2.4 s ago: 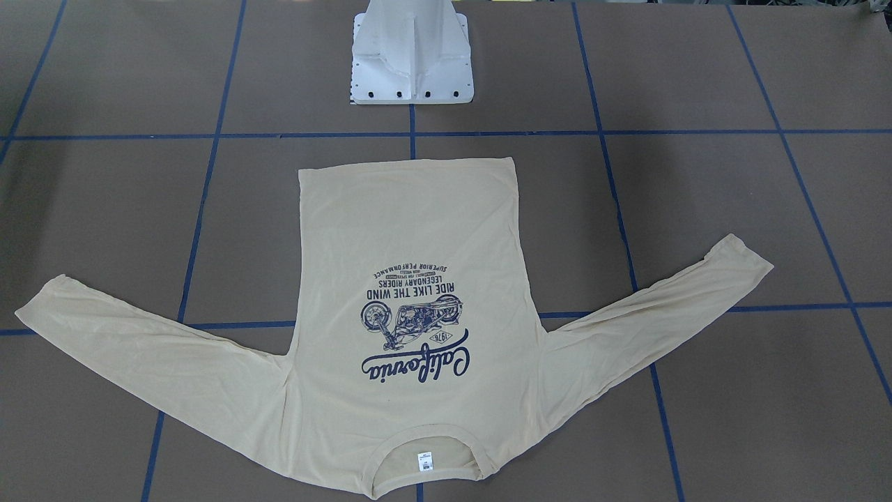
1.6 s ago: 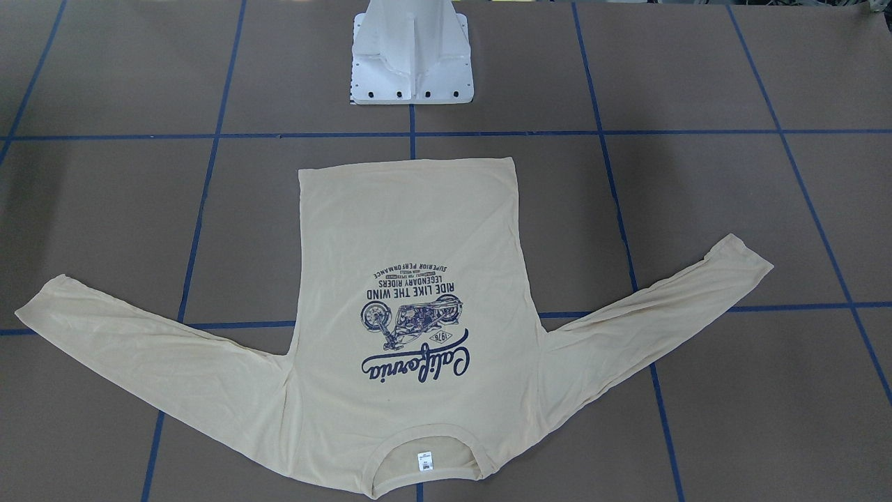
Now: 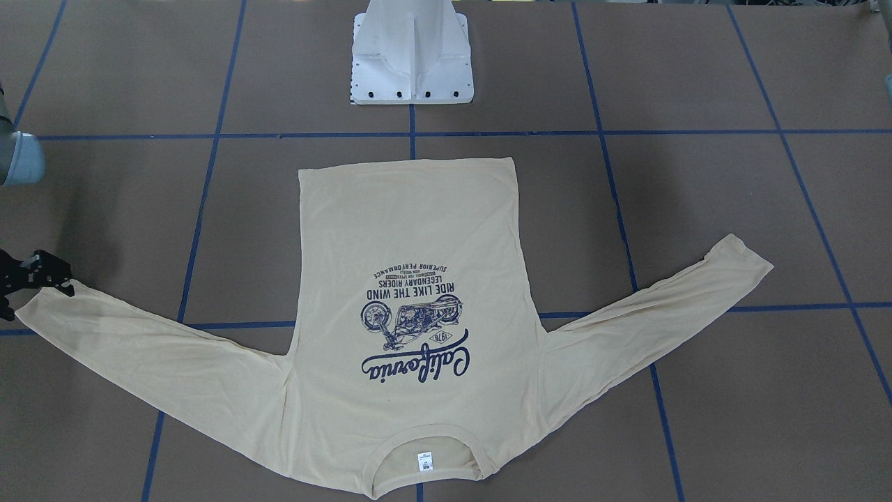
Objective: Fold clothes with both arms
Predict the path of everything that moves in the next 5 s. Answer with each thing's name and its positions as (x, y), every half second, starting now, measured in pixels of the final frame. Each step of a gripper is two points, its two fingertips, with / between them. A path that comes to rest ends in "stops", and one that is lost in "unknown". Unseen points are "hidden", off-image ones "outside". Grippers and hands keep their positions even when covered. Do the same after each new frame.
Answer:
cream long-sleeve shirt: (397, 333) (397, 333) (397, 333) (397, 333) (397, 333) (397, 333) (398, 333) (401, 333) (407, 333) (419, 333) (431, 332)
robot's right gripper: (71, 293)/(16, 315) (58, 292)/(4, 312) (51, 299)/outside (54, 304)/(4, 322) (55, 306)/(12, 321) (54, 306)/(15, 319) (41, 315)/(38, 316) (40, 318)/(38, 319) (98, 324)/(96, 325) (208, 323)/(206, 324) (374, 317)/(372, 318)

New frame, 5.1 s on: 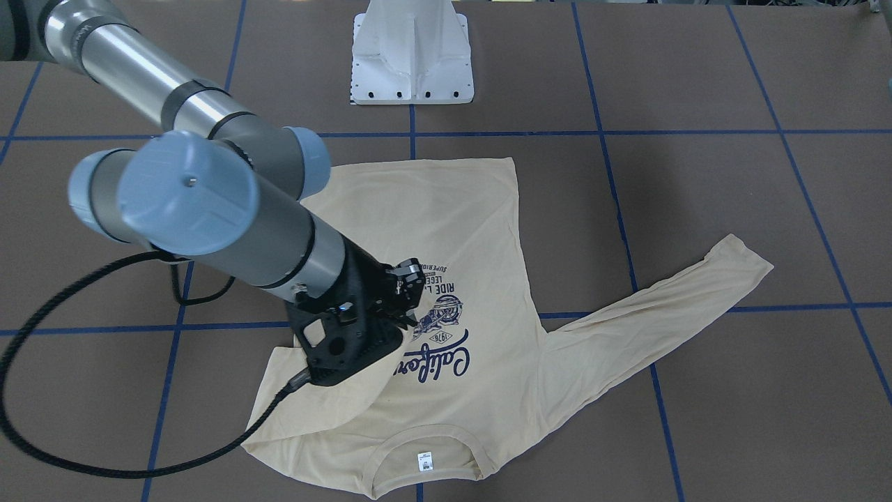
robot's left gripper: outside outside outside outside outside/(890, 278) (845, 276)/(799, 277) (791, 253)/(749, 257) (781, 255)/(739, 261) (771, 257)/(737, 262) (760, 261)/(742, 263) (748, 261)/(744, 262)
robot's right gripper: (414, 320)/(411, 322) (479, 338)/(476, 339) (488, 335)/(486, 336) (514, 327)/(483, 339) (507, 333)/(449, 345) (387, 335)/(326, 344) (257, 310)/(191, 320) (226, 295)/(159, 305) stops

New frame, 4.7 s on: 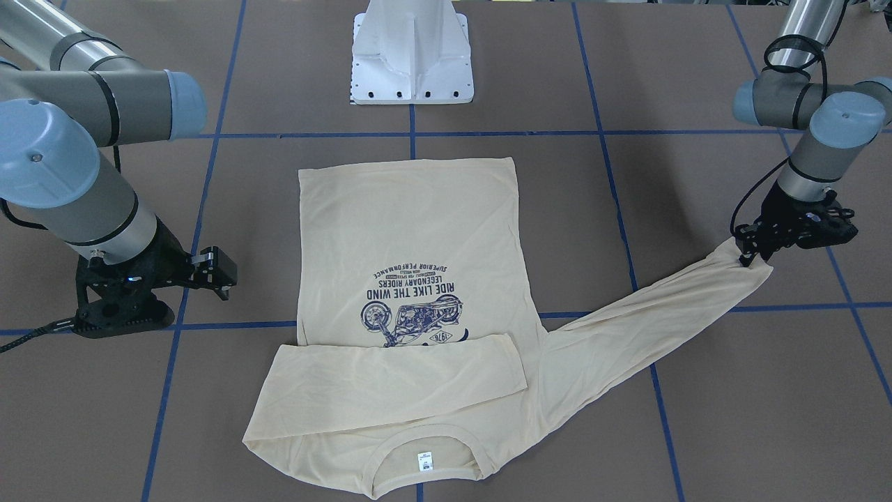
cream long-sleeve shirt: (436, 332) (435, 332) (431, 332) (424, 332) (417, 333) stops
robot's left gripper: (759, 261)/(742, 263) (741, 259)/(741, 259) (700, 246)/(699, 246) (624, 250)/(624, 250) (449, 232)/(449, 232) (376, 277)/(375, 277) (336, 272)/(335, 272) (338, 260)/(298, 255) (396, 232)/(348, 225) (459, 191)/(410, 183) (481, 175)/(432, 166)
robot's right gripper: (224, 294)/(158, 304) (218, 295)/(152, 305) (177, 299)/(110, 309) (120, 294)/(51, 304) (96, 289)/(26, 298) (94, 290)/(24, 298) (96, 290)/(27, 297) (116, 278)/(51, 285) (183, 238)/(125, 244) (265, 207)/(215, 211) (316, 175)/(270, 181)

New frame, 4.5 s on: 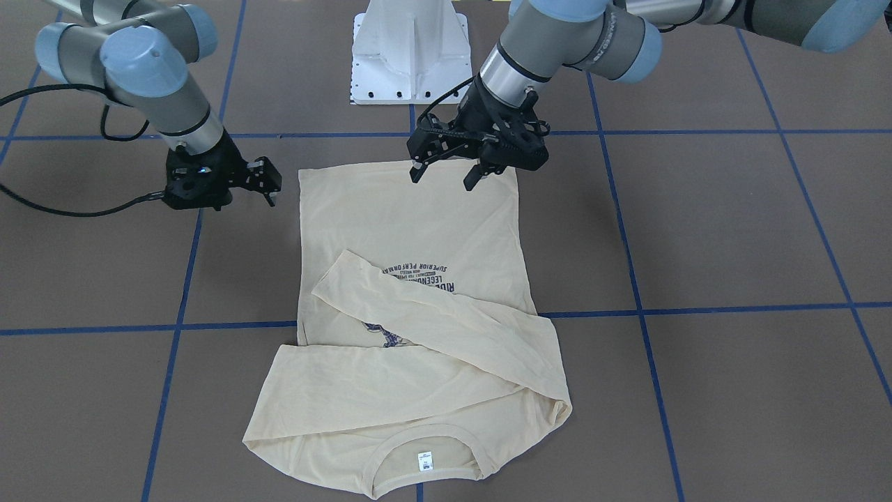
robot's left gripper: (463, 188)/(414, 180) (481, 174)/(432, 165) (484, 174)/(435, 165) (485, 173)/(436, 164) (485, 172)/(435, 162) (489, 174)/(440, 166) (507, 173)/(462, 172) (516, 161)/(476, 167) (524, 163)/(490, 170) (519, 164)/(491, 170) (507, 167)/(500, 168)
robot's right gripper: (272, 203)/(222, 208) (318, 173)/(273, 180) (331, 175)/(291, 181) (326, 177)/(292, 180) (310, 178)/(304, 179) (310, 172)/(309, 172) (317, 166)/(316, 166) (322, 162)/(321, 162) stops

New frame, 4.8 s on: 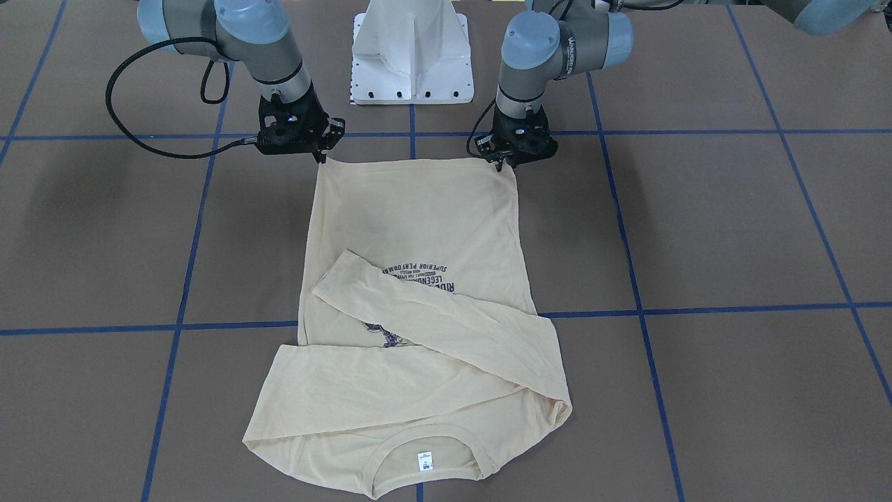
cream long-sleeve shirt: (411, 333) (410, 328) (410, 323) (405, 307) (400, 291) (399, 304) (400, 326) (400, 344) stops
robot's left gripper: (512, 166)/(497, 169) (500, 163)/(500, 163) (499, 137)/(498, 137) (490, 109)/(490, 109) (497, 119)/(496, 119) (532, 185)/(531, 185) (538, 308)/(538, 308) (547, 373)/(547, 373) (531, 369)/(531, 369) (536, 370)/(524, 371) (586, 367)/(534, 373)
robot's right gripper: (323, 160)/(322, 160) (321, 161)/(321, 161) (307, 148)/(307, 149) (281, 123)/(280, 124) (282, 149)/(281, 149) (261, 226)/(260, 226) (254, 341)/(253, 341) (268, 390)/(267, 390) (274, 391)/(273, 391) (284, 391)/(261, 391) (297, 351)/(244, 355)

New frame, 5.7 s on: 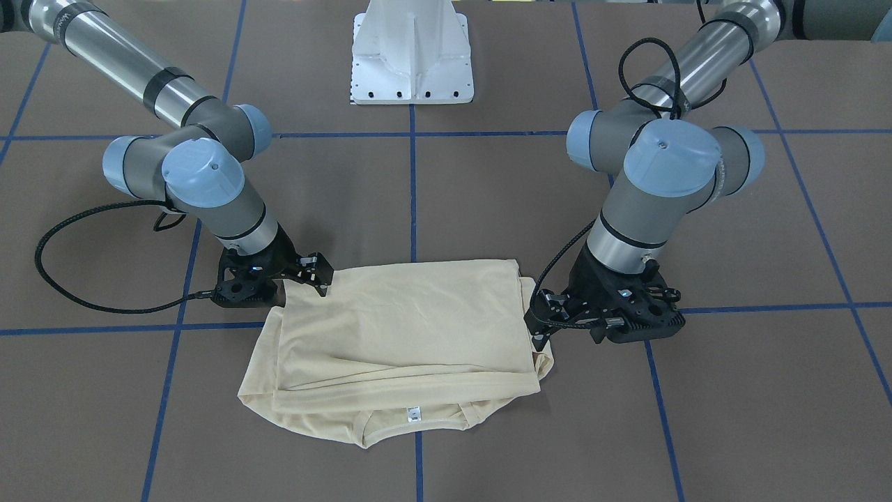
cream long-sleeve shirt: (399, 346) (399, 346) (399, 346) (396, 341) (393, 335) (378, 299) (360, 252) (346, 213) stops
robot's left gripper: (592, 340)/(538, 346) (592, 335)/(538, 341) (595, 334)/(541, 340) (595, 333)/(541, 339) (594, 332)/(541, 338) (599, 325)/(546, 330) (609, 315)/(556, 320) (586, 290)/(536, 292) (502, 206)/(458, 206) (474, 202)/(436, 207) (479, 218)/(442, 224)
robot's right gripper: (323, 293)/(277, 293) (324, 289)/(279, 289) (324, 284)/(282, 285) (312, 285)/(294, 285) (297, 267)/(296, 267) (305, 206)/(304, 206) (317, 109)/(316, 109) (332, 96)/(304, 96) (332, 128)/(285, 129) (327, 146)/(278, 146) (327, 149)/(278, 149)

